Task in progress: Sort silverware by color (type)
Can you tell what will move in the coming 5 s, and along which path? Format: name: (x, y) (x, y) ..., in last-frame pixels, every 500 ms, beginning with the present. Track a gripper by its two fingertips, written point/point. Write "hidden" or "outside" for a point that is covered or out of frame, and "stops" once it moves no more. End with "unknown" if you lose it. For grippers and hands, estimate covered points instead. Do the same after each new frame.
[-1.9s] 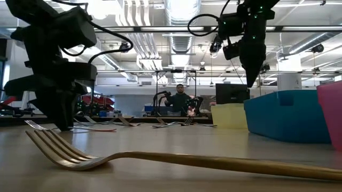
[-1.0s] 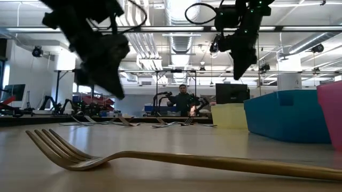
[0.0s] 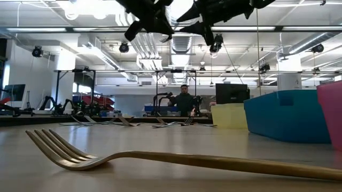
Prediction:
robot's left gripper: (173, 33)/(173, 33) (174, 29)/(174, 29) (173, 30)/(173, 30) (173, 31)/(173, 31) (176, 30)/(176, 30) stops

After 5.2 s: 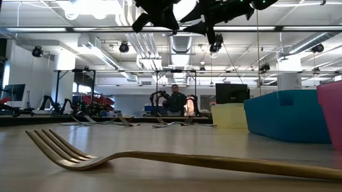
silver fork with pink handle: (176, 30) (176, 29) (180, 23) (181, 23) (182, 23) (185, 25) (212, 44) (242, 71) (253, 85) hidden hidden
robot's left gripper: (178, 28)/(178, 28) (177, 28)/(177, 28) (181, 22)/(181, 22) (184, 19)/(184, 19) (183, 20)/(183, 20) (183, 21)/(183, 20) (181, 14)/(184, 12) (168, 18)/(172, 16) (160, 25)/(165, 23) (130, 38)/(135, 37) (70, 36)/(70, 32)
robot's right gripper: (181, 22)/(184, 29) (190, 12)/(193, 21) (186, 16)/(189, 25) (184, 12)/(186, 21) (183, 16)/(183, 19) (183, 12)/(183, 12) (196, 27)/(196, 27) (241, 72)/(241, 72) (239, 85)/(239, 85) (235, 83)/(235, 84) (223, 80)/(224, 81)

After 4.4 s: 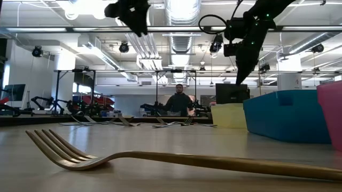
robot's left gripper: (141, 36)/(145, 35) (87, 35)/(89, 32) outside outside outside outside outside outside outside outside outside
robot's right gripper: (237, 84)/(237, 84) (226, 81)/(226, 82) (216, 74)/(217, 75) stops

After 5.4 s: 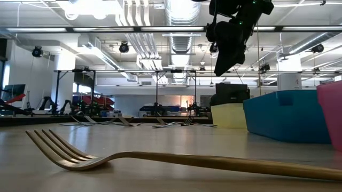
silver fork with reddish handle: hidden hidden hidden hidden hidden (144, 44) (151, 24) (158, 13) (162, 13) (162, 12) (165, 10)
robot's left gripper: outside outside outside outside outside (160, 39)/(160, 39) outside (167, 3)/(167, 3) (168, 3)/(168, 3) (168, 2)/(168, 2) outside
robot's right gripper: (216, 73)/(217, 75) (215, 74)/(217, 76) (215, 74)/(217, 76) (215, 74)/(217, 76) (210, 57)/(212, 59) (203, 51)/(204, 54) (184, 22)/(184, 29) (180, 11)/(179, 17) outside/(174, 7) outside outside

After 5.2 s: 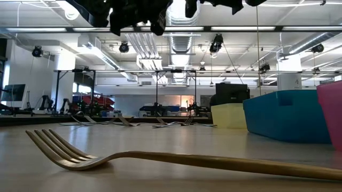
silver fork with reddish handle: (166, 9) (168, 9) (193, 39) (217, 68) (238, 97) hidden hidden hidden hidden hidden hidden
robot's left gripper: outside outside (174, 2)/outside (173, 3)/outside (173, 3)/outside (123, 12)/(121, 1) (9, 46)/(3, 34) outside outside outside outside
robot's right gripper: outside outside outside (214, 63)/(214, 63) (233, 91)/(233, 91) (242, 88)/(243, 88) (240, 74)/(240, 75) (238, 74)/(238, 75) (237, 73)/(237, 74) (236, 71)/(237, 72) (236, 71)/(236, 72)

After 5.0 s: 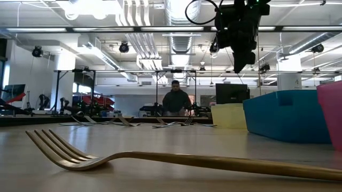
silver fork with pale handle: hidden hidden hidden hidden hidden hidden hidden (44, 87) (100, 66) (147, 55) (152, 56)
robot's left gripper: outside outside outside outside outside outside outside outside (101, 66)/(101, 66) (148, 54)/(148, 54) (156, 57)/(156, 57)
robot's right gripper: (236, 71)/(236, 72) (235, 71)/(236, 72) (235, 71)/(235, 72) (236, 72)/(236, 74) (235, 73)/(236, 74) (233, 73)/(233, 74) (232, 73)/(232, 74) (219, 69)/(219, 71) (183, 31)/(184, 34) (180, 28)/(181, 32) (173, 35)/(175, 42)

